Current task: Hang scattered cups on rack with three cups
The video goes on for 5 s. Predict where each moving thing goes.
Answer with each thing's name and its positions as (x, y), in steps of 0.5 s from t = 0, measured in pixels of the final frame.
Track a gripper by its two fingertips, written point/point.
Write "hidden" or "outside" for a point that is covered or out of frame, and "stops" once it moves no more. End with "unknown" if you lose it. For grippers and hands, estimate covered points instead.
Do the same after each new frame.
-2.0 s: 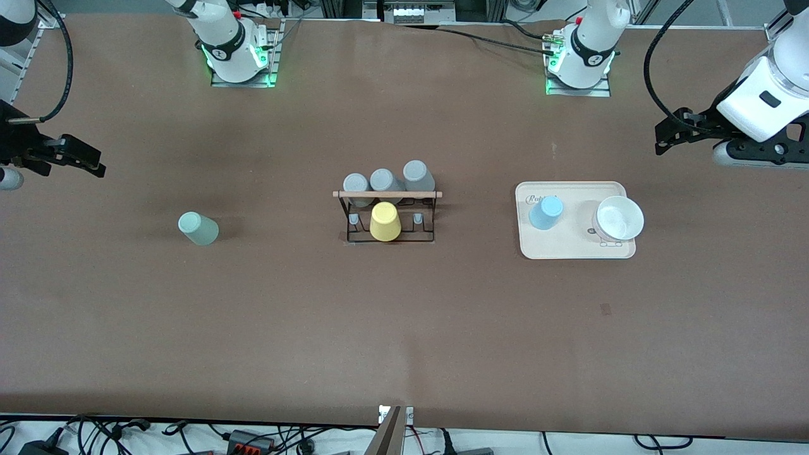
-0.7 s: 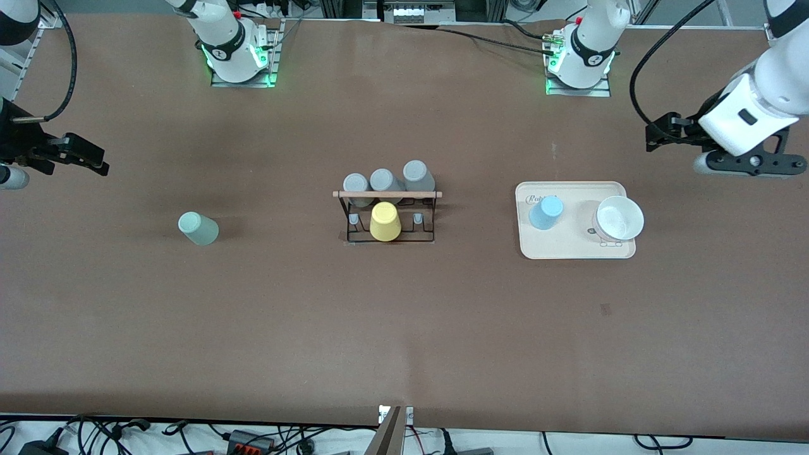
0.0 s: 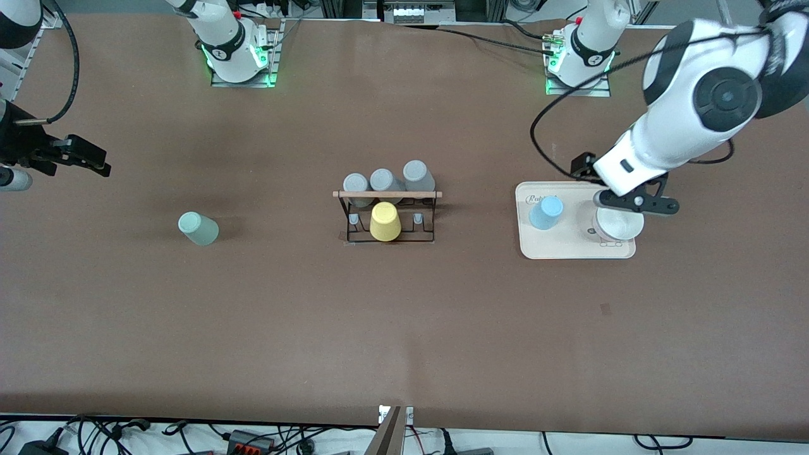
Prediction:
light blue cup: (546, 212) (546, 212) (546, 212) (546, 213) (548, 215) (554, 218) (526, 222) (463, 227) (422, 224) (417, 221) (414, 220)
robot's left gripper: (579, 178)/(623, 183) (551, 208)/(588, 210) (541, 213)/(575, 216) (536, 211)/(569, 213) (535, 210)/(565, 213) (540, 216)/(563, 218) (546, 221)/(575, 225) (448, 221)/(477, 224) (406, 217)/(434, 217) stops

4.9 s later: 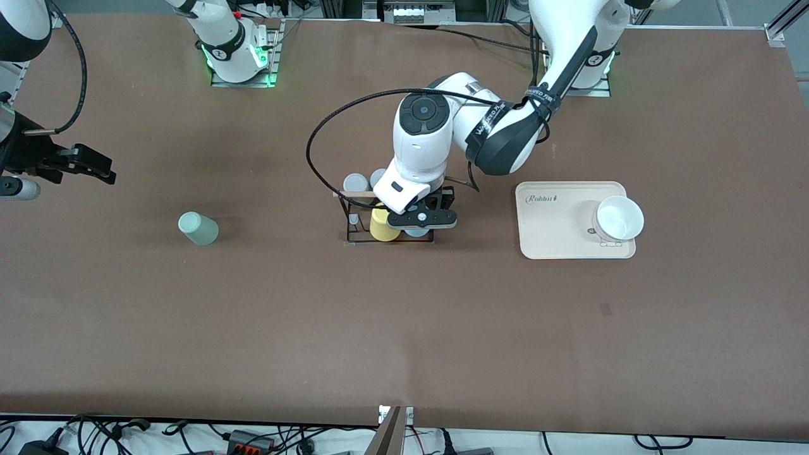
robot's left gripper: (403, 215)/(430, 214) (401, 213)/(427, 212) (402, 216)/(427, 216) (401, 217)/(431, 217) (404, 215)/(442, 215) (486, 223)/(531, 223) (602, 204)/(652, 202) (670, 168)/(722, 167) (673, 157)/(725, 157) (662, 149)/(715, 151) (661, 149)/(714, 151)
robot's right gripper: (62, 179)/(111, 180) (58, 179)/(108, 180) (57, 180)/(107, 181) (58, 181)/(107, 182) (59, 181)/(109, 182) (63, 183)/(112, 184) (64, 184)/(113, 185) (95, 201)/(140, 202) (134, 226)/(173, 226) (159, 224)/(195, 224) (167, 223)/(201, 224)

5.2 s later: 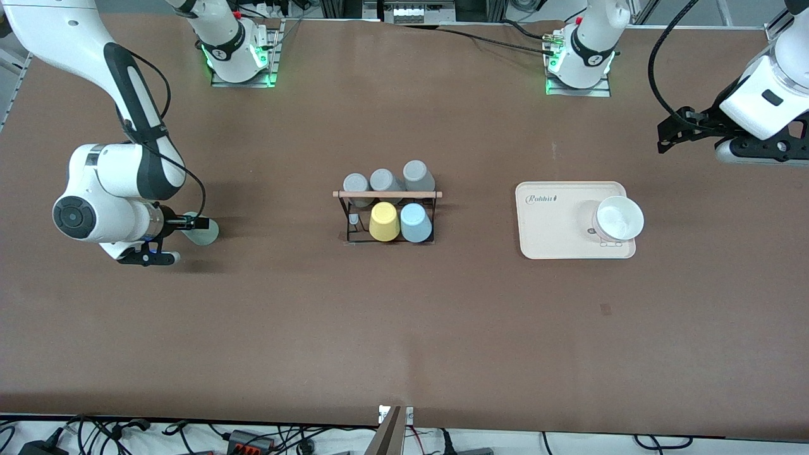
mint green cup: (198, 229) (198, 229) (198, 230) (202, 234) (224, 240) (277, 229) (319, 223) (345, 222) (353, 220) stops
robot's right gripper: (170, 222)/(204, 223) (173, 220)/(206, 221) (181, 220)/(203, 221) (178, 227)/(202, 227) (197, 232)/(223, 233) (266, 211)/(293, 216) (307, 208)/(333, 212) (325, 208)/(352, 210) (334, 206)/(359, 208) stops

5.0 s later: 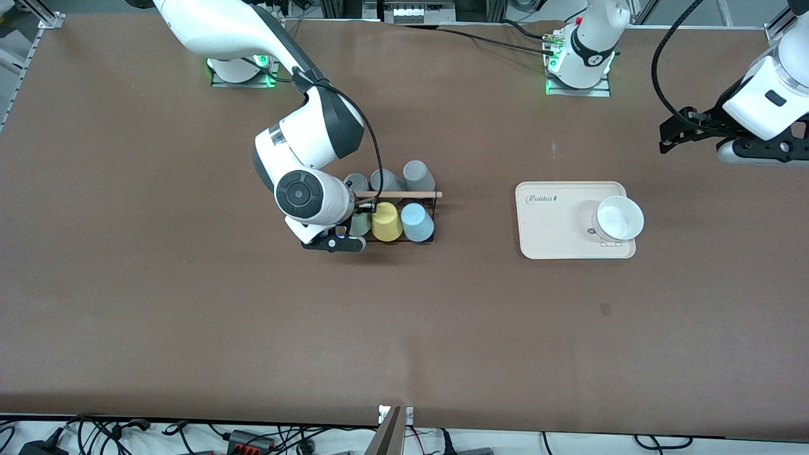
robot's right gripper: (340, 206)/(364, 208) (331, 210)/(367, 213) (310, 212)/(350, 216) (235, 239)/(276, 249) (149, 248)/(195, 256) (48, 232)/(98, 238) (43, 216)/(95, 217) (65, 182)/(113, 181) (69, 174)/(117, 173) (67, 172)/(115, 172) (60, 171)/(108, 172)

